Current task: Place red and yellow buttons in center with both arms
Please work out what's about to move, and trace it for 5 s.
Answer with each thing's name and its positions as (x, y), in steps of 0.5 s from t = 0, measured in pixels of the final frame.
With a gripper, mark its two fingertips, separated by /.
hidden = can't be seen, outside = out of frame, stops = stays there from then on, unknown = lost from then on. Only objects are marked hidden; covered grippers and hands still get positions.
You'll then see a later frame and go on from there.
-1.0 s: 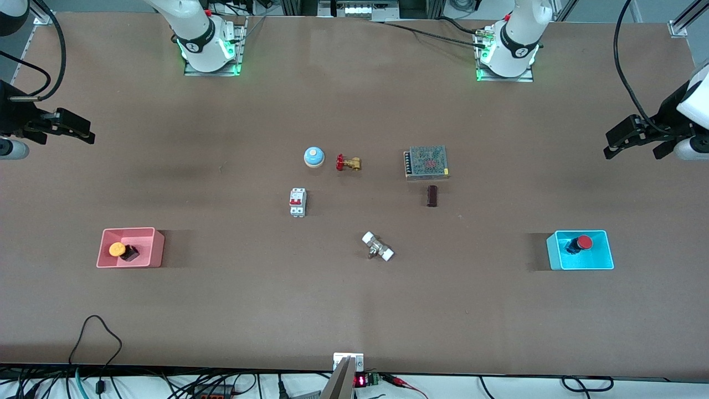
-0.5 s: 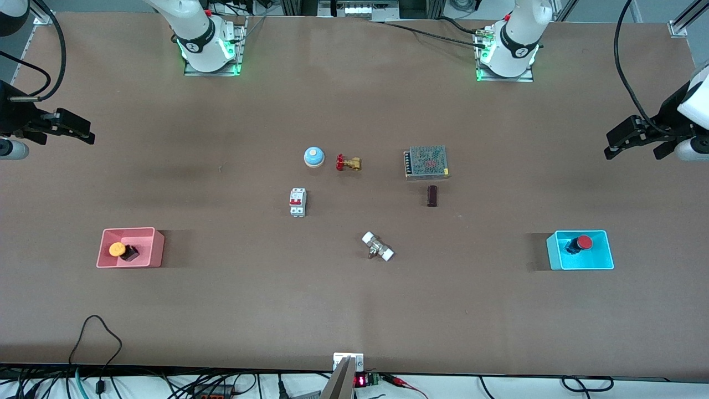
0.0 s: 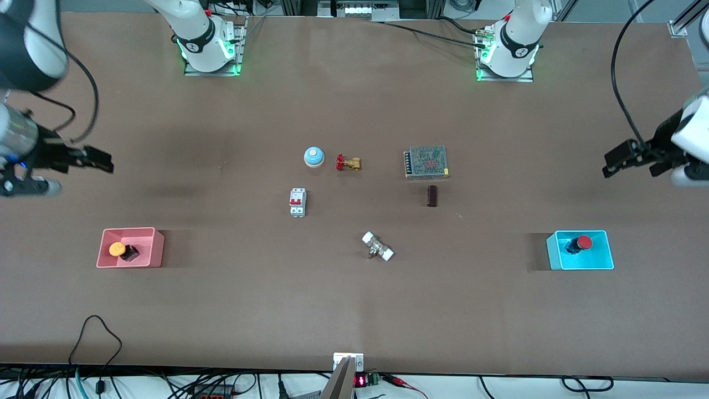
yellow push button: (123, 252) (123, 252) (123, 252) (123, 252) (123, 252) (123, 252) (124, 253) (122, 253) (119, 249) (155, 239) (235, 230)
red push button: (579, 244) (579, 244) (579, 244) (579, 244) (579, 244) (582, 243) (586, 240) (583, 237) (540, 228) (498, 219) (466, 218)
robot's left gripper: (606, 174)/(650, 173) (602, 209)/(642, 206) (589, 236)/(624, 235) (579, 244)/(610, 243) (571, 244)/(599, 244) (572, 245)/(589, 245) (577, 247)/(591, 246) (585, 237)/(600, 237) (535, 230)/(550, 229) (495, 220)/(509, 218) (464, 220)/(477, 217)
robot's right gripper: (67, 168)/(109, 168) (69, 213)/(107, 214) (81, 241)/(117, 239) (94, 248)/(128, 243) (100, 247)/(134, 242) (106, 250)/(133, 245) (110, 250)/(130, 247) (112, 253)/(127, 251) (103, 247)/(118, 245) (144, 238)/(160, 236) (226, 227)/(240, 229)

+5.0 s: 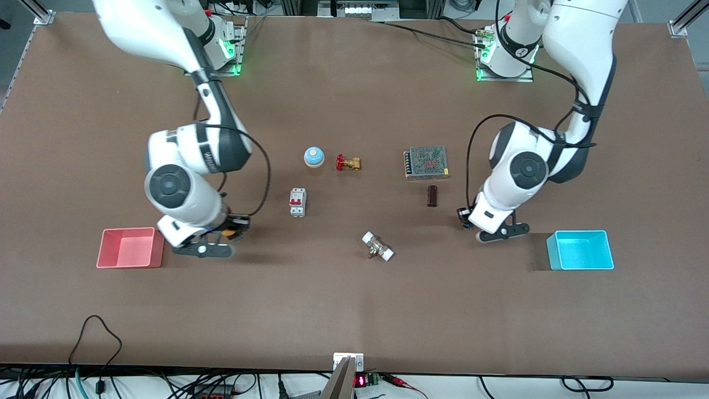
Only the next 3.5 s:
yellow push button: (233, 231) (255, 224) (261, 219) stops
robot's left gripper: (466, 220)/(479, 218) (457, 220)/(474, 216) (473, 229)/(503, 221) (520, 210)/(556, 205) (560, 194)/(600, 193) (589, 170)/(632, 172) (607, 153)/(654, 155) (618, 137)/(667, 140)
robot's right gripper: (221, 228)/(235, 229) (247, 220)/(260, 223) (253, 217)/(266, 221) (252, 215)/(266, 219) (235, 218)/(265, 228) (192, 206)/(224, 218) (143, 196)/(179, 208) (58, 179)/(98, 185)

